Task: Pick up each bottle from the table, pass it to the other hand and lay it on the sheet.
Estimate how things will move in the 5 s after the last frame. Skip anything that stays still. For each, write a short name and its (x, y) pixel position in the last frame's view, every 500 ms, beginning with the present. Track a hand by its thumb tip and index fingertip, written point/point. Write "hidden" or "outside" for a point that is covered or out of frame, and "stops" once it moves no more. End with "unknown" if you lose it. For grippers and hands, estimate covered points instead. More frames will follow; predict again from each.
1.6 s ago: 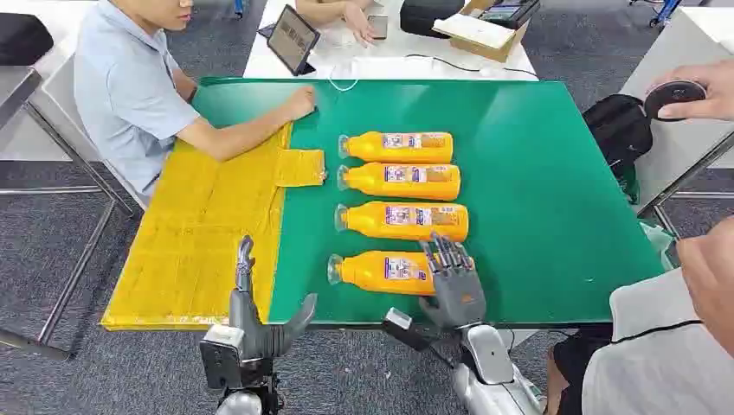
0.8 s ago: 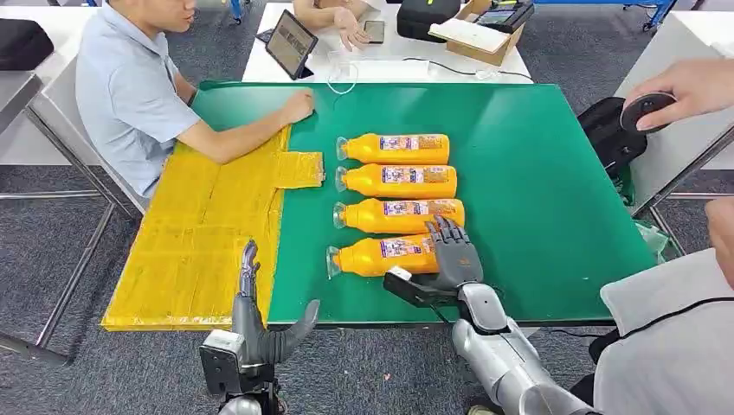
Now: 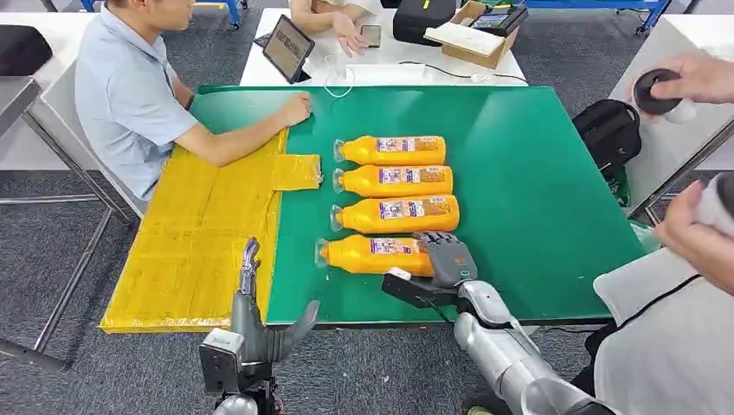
orange detergent bottle: (388, 255) (382, 252) (349, 263) (285, 291) (265, 293) (256, 281) (245, 267) (236, 252) (237, 237) (250, 247) (250, 251)
left robot hand: (315, 303)/(253, 240) (304, 308)/(249, 257) (306, 315)/(257, 269) (319, 317)/(279, 268) (308, 306)/(277, 267) (291, 292)/(261, 266) (274, 280)/(244, 252) (258, 273)/(231, 232) (255, 253)/(233, 216) (275, 278)/(255, 214) (270, 282)/(231, 217)
right robot hand: (413, 279)/(414, 235) (399, 289)/(413, 245) (370, 307)/(384, 259) (325, 331)/(324, 276) (306, 341)/(306, 278) (300, 345)/(315, 279) (320, 335)/(337, 274) (353, 318)/(363, 263) (364, 313)/(369, 261) (361, 316)/(366, 262) (374, 307)/(386, 250)
seated helper's right hand: (304, 96)/(311, 104) (304, 93)/(311, 101) (304, 91)/(311, 99) (304, 91)/(311, 99) (304, 91)/(311, 99) (304, 91)/(311, 99) (304, 91)/(311, 99) (305, 91)/(312, 99) (306, 92)/(313, 101) (333, 144)/(337, 160) (355, 196)/(355, 219)
operator's left hand: (698, 183)/(677, 218) outside outside outside outside (725, 211)/(688, 237) (662, 189)/(625, 210) (558, 152)/(520, 165) (562, 128)/(523, 140) (691, 78)/(624, 105) outside
operator's right hand: (653, 91)/(633, 87) (691, 106)/(657, 101) (715, 153)/(685, 161) (718, 221)/(709, 252) (726, 224)/(718, 254) (727, 165)/(700, 173) (727, 125)/(694, 116) (729, 122)/(710, 107) (728, 123)/(705, 107) (729, 88)/(705, 73) (703, 63)/(680, 47)
background person's hand: (364, 39)/(362, 53) (360, 33)/(357, 46) (357, 32)/(355, 45) (358, 37)/(358, 51) (362, 19)/(365, 30) (361, 16)/(360, 27) (359, 25)/(355, 37) (358, 29)/(355, 43) (361, 11)/(356, 23) (366, 30)/(362, 44) (366, 40)/(364, 54)

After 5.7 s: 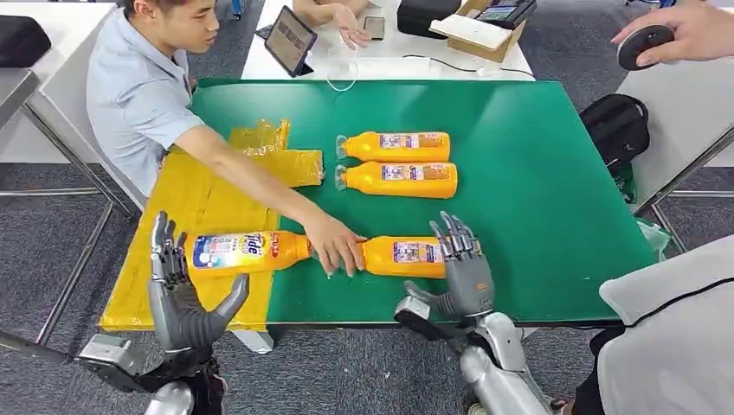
orange detergent bottle: (250, 251) (232, 205) (226, 148) (231, 131) stops
orange detergent bottle: (412, 257) (412, 254) (410, 249) (408, 238) (403, 225) (399, 213) (351, 230) (277, 265) (244, 268) (212, 257) (213, 249)
left robot hand: (244, 275)/(163, 213) (245, 275)/(161, 208) (256, 274)/(177, 204) (275, 278)/(206, 210) (294, 289)/(241, 232) (313, 301)/(275, 255) (328, 316)/(296, 264) (319, 311)/(286, 256) (299, 295)/(266, 254) (270, 280)/(232, 253) (239, 277)/(206, 239)
right robot hand: (406, 284)/(432, 222) (425, 282)/(443, 221) (432, 276)/(451, 221) (432, 266)/(447, 221) (421, 264)/(443, 221) (411, 262)/(439, 220) (373, 282)/(399, 233) (320, 313)/(328, 258) (292, 333)/(295, 268) (310, 333)/(327, 265) (361, 315)/(380, 249)
seated helper's right hand: (366, 240)/(362, 267) (303, 184)/(310, 207) (274, 134)/(289, 142) (284, 123)/(302, 128) (291, 135)/(305, 141) (299, 147)/(308, 154) stops
operator's left hand: outside outside outside outside outside outside outside outside outside (666, 201)/(642, 237) (583, 185)/(540, 206)
operator's right hand: (639, 61)/(614, 40) (595, 86)/(577, 69) (567, 116)/(552, 98) (579, 133)/(559, 114) (631, 122)/(599, 110) (684, 111)/(639, 106) (712, 208)/(690, 224) (724, 289)/(723, 318) (726, 236)/(703, 251) (729, 123)/(700, 140) (732, 83)/(718, 100)
background person's hand: (366, 33)/(365, 46) (365, 31)/(364, 44) (360, 20)/(355, 31) (360, 29)/(357, 43) (361, 29)/(360, 42) (362, 28)/(362, 42) (360, 16)/(355, 28) (358, 24)/(352, 37) (358, 34)/(355, 49) (359, 30)/(356, 43) (359, 30)/(357, 43)

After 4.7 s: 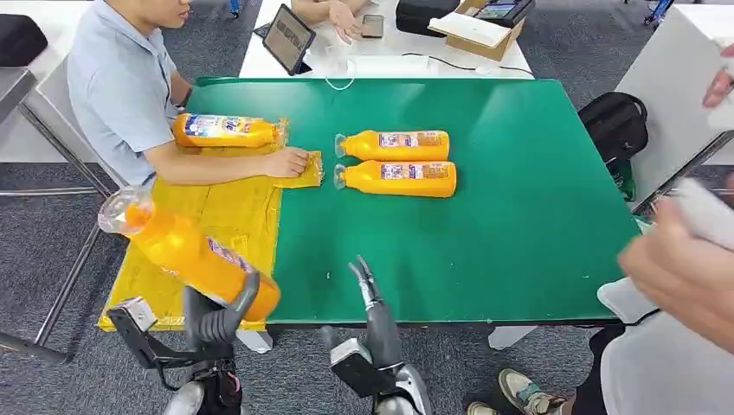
orange detergent bottle: (193, 255) (226, 245) (231, 244) (236, 243) (262, 255) (268, 259) (254, 231) (236, 196) (221, 166) (222, 161) (222, 156)
orange detergent bottle: (399, 179) (399, 179) (399, 179) (399, 179) (399, 179) (410, 237) (414, 244) (416, 234) (407, 231) (357, 249) (306, 267)
left robot hand: (255, 274)/(214, 251) (229, 280)/(201, 230) (251, 276)/(223, 222) (272, 272)/(245, 214) (274, 265)/(226, 200) (260, 253)/(181, 193) (264, 253)/(181, 190) (273, 256)/(193, 189) (282, 263)/(208, 192) (294, 285)/(234, 210) (306, 307)/(260, 229)
right robot hand: (326, 329)/(350, 264) (385, 306)/(400, 238) (388, 301)/(402, 237) (392, 297)/(403, 236) (380, 299)/(399, 233) (407, 268)/(423, 206) (421, 257)/(437, 204) (429, 252)/(447, 211) (428, 254)/(445, 218) (387, 278)/(396, 233) (346, 302)/(347, 248)
seated helper's right hand: (302, 150)/(311, 158) (303, 150)/(313, 158) (303, 151)/(312, 159) (303, 151)/(311, 159) (346, 164)/(345, 181) (359, 229)/(361, 248) (334, 219)/(338, 239) (301, 189)/(306, 208) (272, 165)/(279, 184) (260, 170)/(267, 185) (248, 176)/(256, 187)
operator's left hand: (666, 201)/(642, 237) (528, 175)/(471, 185) (606, 132)/(549, 142) (684, 89)/(626, 99) outside outside outside outside outside outside outside
operator's right hand: (732, 76)/(709, 100) (732, 87)/(724, 101) (730, 80)/(713, 81) (728, 73)/(702, 60) (661, 44)/(643, 20) (615, 57)/(598, 34) (601, 73)/(584, 53) (592, 87)/(576, 69) (585, 97)/(570, 83) outside outside

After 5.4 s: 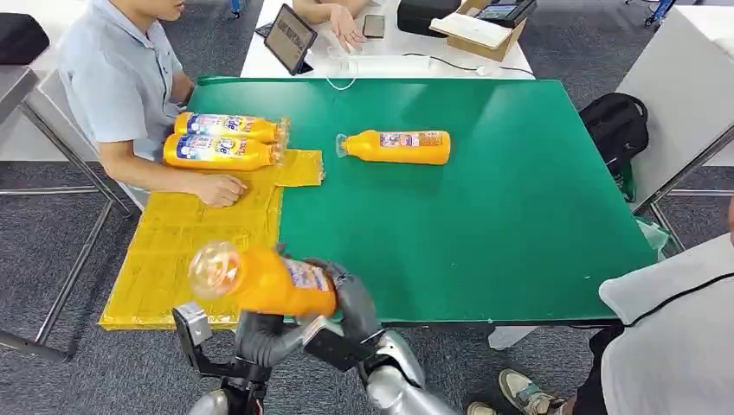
orange detergent bottle: (266, 282) (241, 286) (234, 272) (242, 256) (241, 246) (246, 248) (247, 249) (243, 243) (229, 217) (220, 192) (219, 179)
orange detergent bottle: (396, 147) (396, 147) (396, 147) (396, 147) (396, 147) (399, 148) (405, 196) (410, 243) (410, 240) (391, 238) (345, 250)
left robot hand: (315, 324)/(281, 244) (299, 305)/(270, 247) (280, 297)/(256, 250) (261, 279)/(239, 236) (261, 262)/(242, 223) (276, 268)/(248, 215) (254, 263)/(189, 214) (234, 254)/(135, 211) (261, 244)/(170, 191) (296, 256)/(229, 195) (324, 290)/(287, 224)
right robot hand: (313, 321)/(307, 260) (288, 331)/(283, 267) (285, 345)/(302, 259) (355, 321)/(372, 239) (359, 316)/(374, 241) (360, 315)/(374, 247) (396, 293)/(414, 231) (432, 270)/(453, 215) (435, 264)/(452, 215) (421, 267)/(433, 221) (383, 284)/(387, 236)
seated helper's right hand: (239, 180)/(247, 188) (260, 168)/(270, 175) (344, 132)/(358, 128) (349, 139)/(368, 134) (350, 140)/(370, 136) (353, 143)/(370, 136) (358, 187)/(368, 194) (353, 227)/(355, 248) (306, 204)/(305, 227) (276, 182)/(272, 206) (261, 153)/(258, 174)
operator's left hand: outside outside (693, 190)/(656, 225) (542, 158)/(497, 176) (600, 105)/(524, 125) (708, 74)/(649, 112) outside outside outside outside outside
operator's right hand: outside outside outside outside (732, 86)/(717, 66) (712, 46)/(687, 25) (644, 60)/(621, 41) (577, 89)/(560, 72) (560, 114)/(543, 98) (600, 94)/(574, 86) (685, 79)/(651, 89)

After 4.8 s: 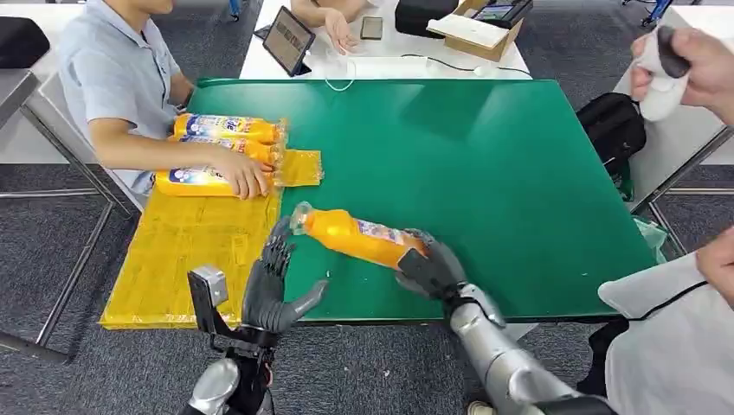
orange detergent bottle: (362, 240) (318, 266) (273, 292) (232, 307) (205, 286) (192, 272) (201, 259) (216, 244) (224, 236) stops
left robot hand: (325, 282)/(287, 218) (323, 302)/(288, 234) (321, 323)/(289, 250) (308, 317)/(269, 249) (275, 308)/(253, 258) (264, 298)/(245, 248) (243, 287)/(219, 240) (218, 275)/(187, 234) (247, 266)/(222, 213) (245, 252)/(191, 211) (251, 255)/(179, 228)
right robot hand: (398, 275)/(405, 230) (360, 298)/(361, 244) (322, 320)/(317, 258) (300, 327)/(286, 267) (278, 349)/(289, 271) (295, 353)/(307, 277) (336, 330)/(343, 261) (380, 301)/(384, 238) (375, 303)/(376, 239) (389, 314)/(397, 233) (402, 319)/(421, 236)
seated helper's right hand: (273, 169)/(267, 193) (243, 130)/(243, 147) (214, 92)/(219, 101) (209, 83)/(216, 91) (211, 83)/(219, 91) (207, 81)/(215, 90) (206, 80)/(214, 89) (205, 80)/(213, 89) (214, 83)/(222, 92) (256, 63)/(266, 69) (293, 51)/(304, 56)
operator's left hand: outside outside outside outside outside (627, 199)/(569, 228) (574, 186)/(521, 206) (507, 169)/(461, 178) (615, 110)/(538, 115) (695, 108)/(635, 133) outside
operator's right hand: (676, 40)/(635, 46) (699, 137)/(675, 154) (722, 233)/(715, 262) (727, 261)/(725, 293) (725, 181)/(676, 175) (729, 105)/(692, 84) outside outside (732, 89)/(723, 108) (732, 110)/(721, 108) outside
background person's hand: (353, 40)/(350, 53) (363, 39)/(359, 52) (373, 38)/(369, 51) (371, 40)/(367, 52) (368, 40)/(363, 53) (365, 40)/(361, 53) (362, 24)/(356, 36) (359, 5)/(350, 16) (368, 11)/(359, 23) (365, 8)/(356, 20) (362, 6)/(353, 17)

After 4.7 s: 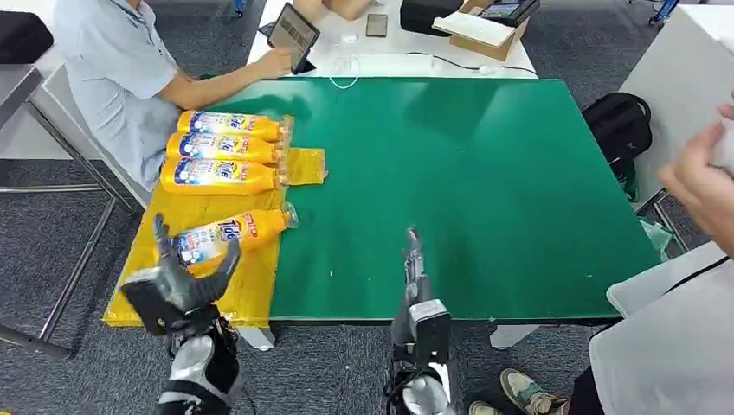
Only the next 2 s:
left robot hand: (235, 240)/(159, 214) (261, 266)/(192, 237) (283, 287)/(223, 246) (286, 293)/(225, 241) (294, 295)/(231, 241)
right robot hand: (397, 321)/(409, 229) (405, 317)/(428, 240) (404, 298)/(424, 245) (363, 307)/(404, 247) (353, 310)/(409, 247)
seated helper's right hand: (283, 49)/(294, 54) (300, 53)/(311, 58) (307, 52)/(317, 58) stops

